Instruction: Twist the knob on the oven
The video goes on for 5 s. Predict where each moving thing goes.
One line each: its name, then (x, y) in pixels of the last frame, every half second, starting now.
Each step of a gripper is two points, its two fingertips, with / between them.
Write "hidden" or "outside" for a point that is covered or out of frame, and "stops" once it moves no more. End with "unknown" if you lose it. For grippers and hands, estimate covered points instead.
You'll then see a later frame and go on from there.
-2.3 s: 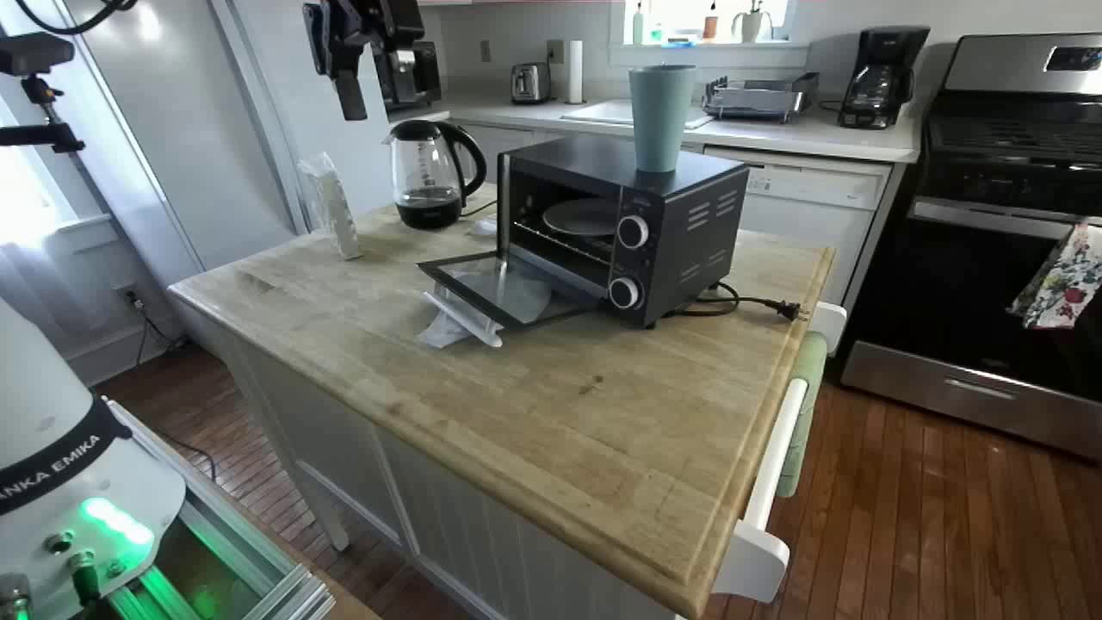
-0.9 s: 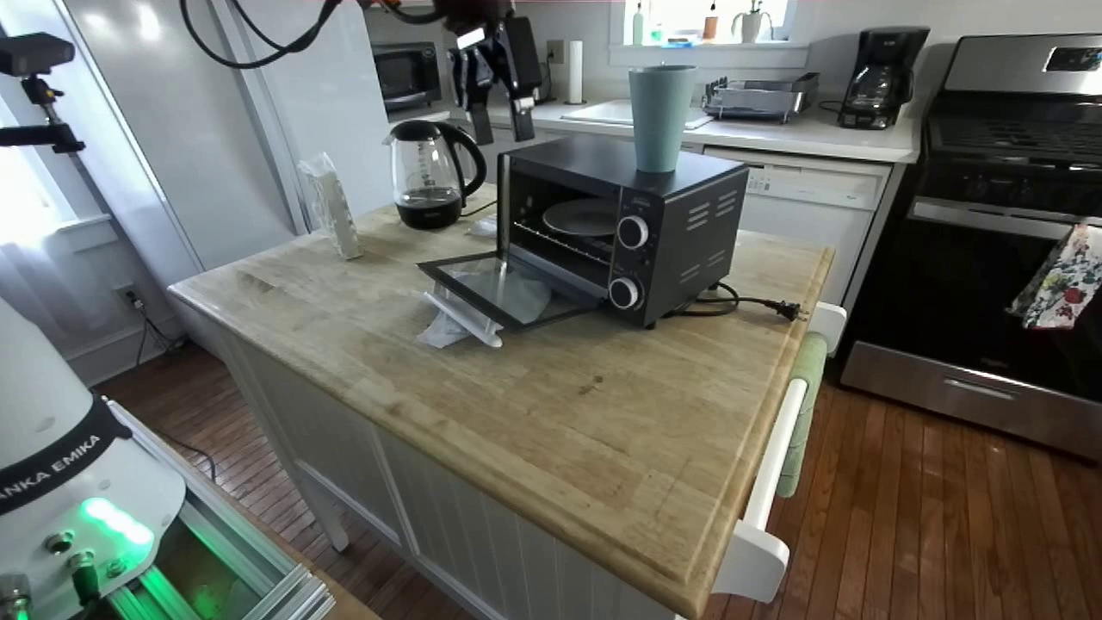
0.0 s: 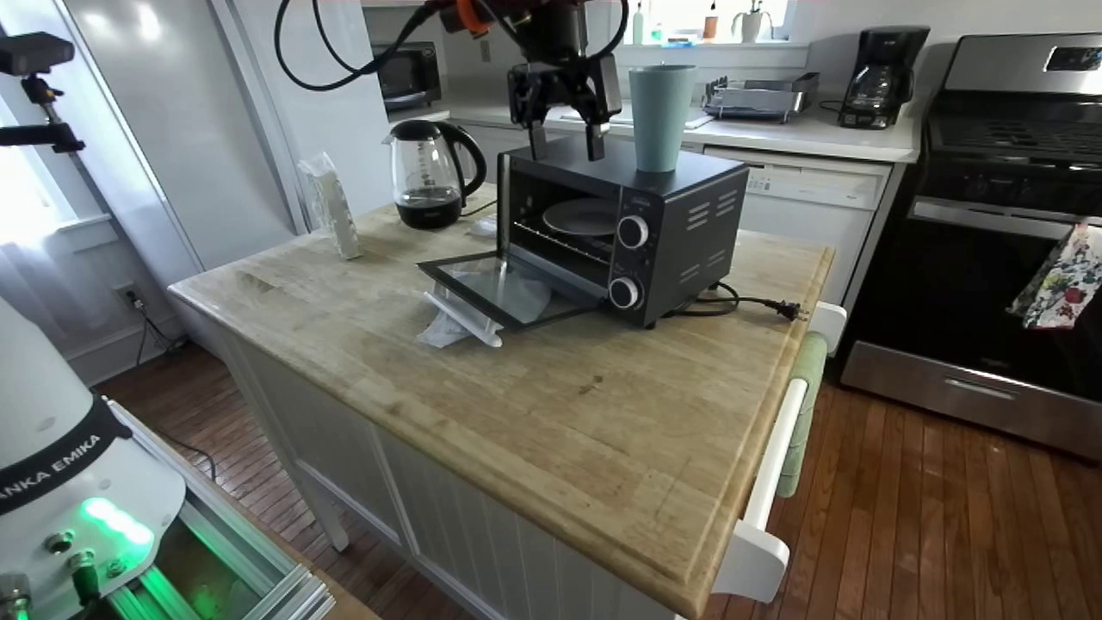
gripper: (596, 158)/(545, 159) (602, 177)/(549, 174) (622, 203)/(570, 191) (635, 213)/(583, 197) (636, 217)/(584, 200) (644, 228)/(592, 209) (653, 243)/(601, 222) (659, 241)/(608, 219) (666, 238)/(616, 215) (666, 238)/(615, 214) (655, 253)/(605, 228)

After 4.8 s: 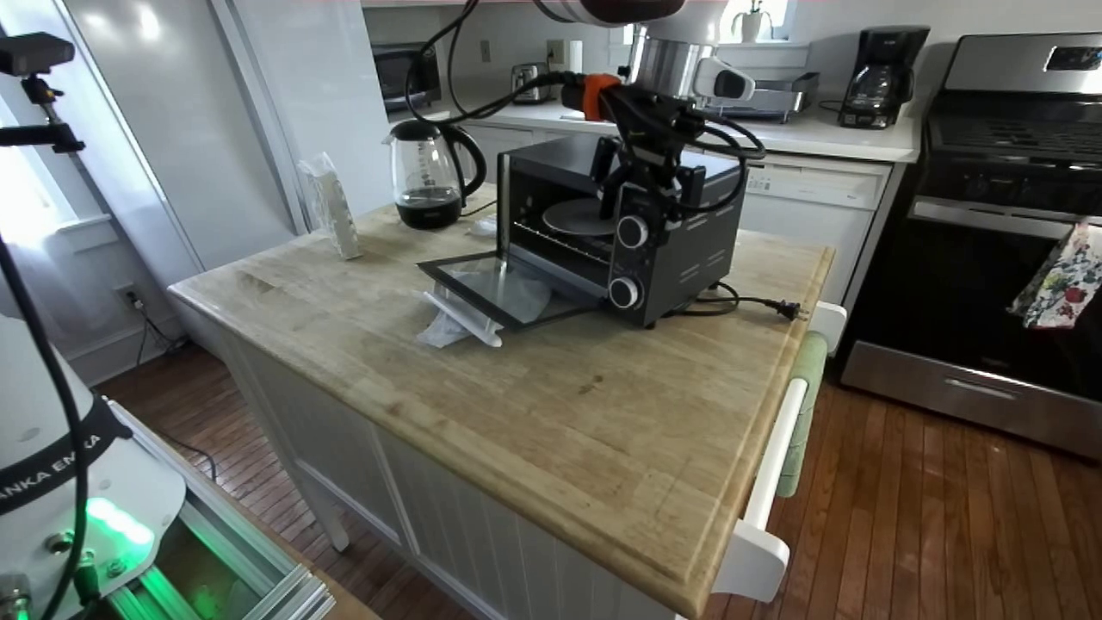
gripper: (660, 244)/(609, 221) (665, 250)/(612, 226) (672, 250)/(618, 228) (675, 252)/(621, 230) (678, 251)/(623, 228) (685, 241)/(630, 218) (713, 252)/(654, 227) (712, 259)/(654, 233) (713, 254)/(655, 228) (693, 245)/(634, 218) (658, 254)/(604, 226)

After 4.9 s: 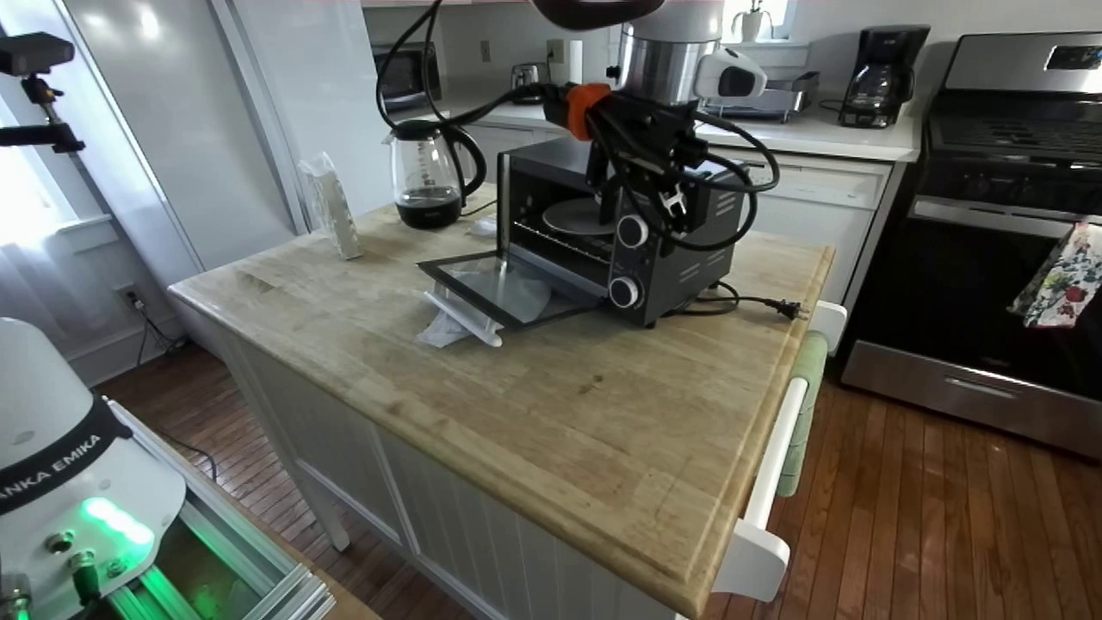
gripper: (665, 254)/(610, 226) (650, 244)/(598, 216) (660, 239)/(607, 213) (667, 247)/(615, 221) (670, 249)/(618, 223) (676, 251)/(624, 226) (676, 251)/(624, 226) (688, 240)/(634, 215) (704, 249)/(648, 223) (700, 260)/(646, 232) (700, 271)/(647, 241)

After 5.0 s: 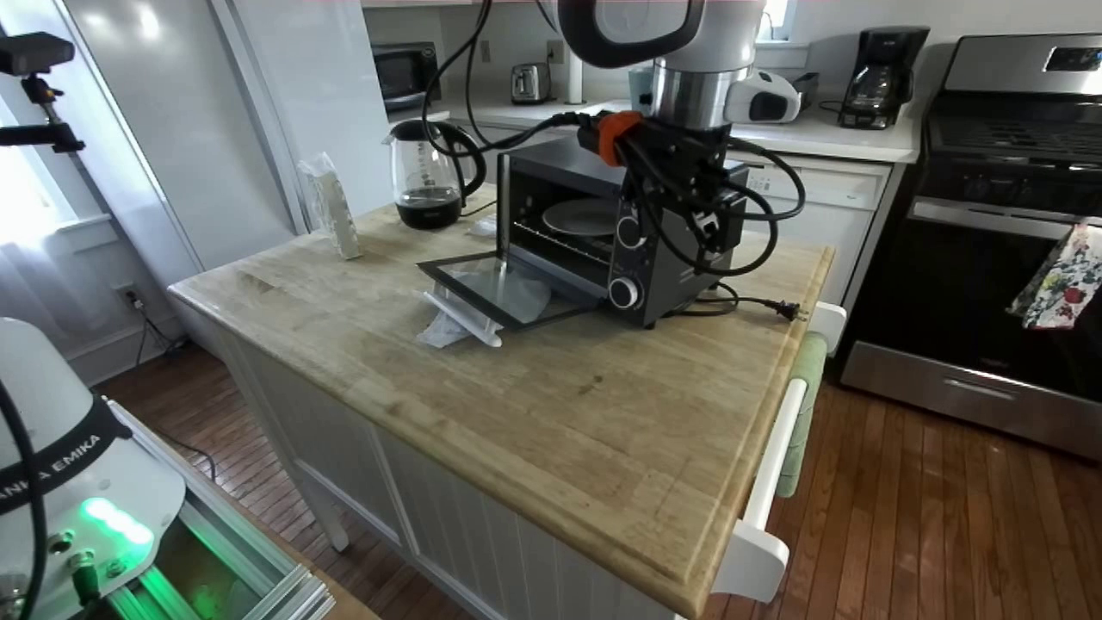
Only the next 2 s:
gripper: (700, 271)/(647, 241) (701, 278)/(648, 248) (716, 265)/(661, 234) (703, 265)/(643, 235) (624, 266)/(566, 239)

